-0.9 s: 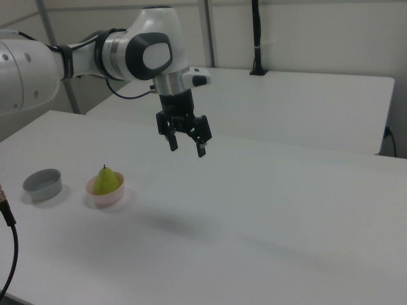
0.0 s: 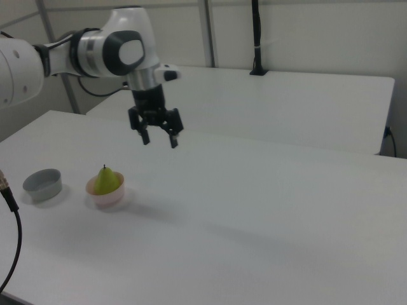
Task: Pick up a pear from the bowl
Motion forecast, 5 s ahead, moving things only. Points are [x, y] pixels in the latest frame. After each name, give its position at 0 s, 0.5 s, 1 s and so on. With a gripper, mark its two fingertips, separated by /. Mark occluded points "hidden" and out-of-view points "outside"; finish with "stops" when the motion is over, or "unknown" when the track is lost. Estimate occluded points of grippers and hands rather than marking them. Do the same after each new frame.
green pear: [106, 182] [106, 182] [106, 182] [106, 182] [107, 181] [108, 180] [121, 176] [150, 168] [175, 167] [189, 188] [196, 200]
gripper: [174, 147]/[148, 144] [136, 148]/[110, 148] [118, 169]/[92, 169] [112, 178]/[87, 178] [114, 184]/[92, 184] [114, 185]/[96, 186] [120, 172]/[101, 172] [149, 156]/[128, 156] [191, 173]/[169, 171] [207, 198]/[185, 196] [207, 205]/[185, 203]

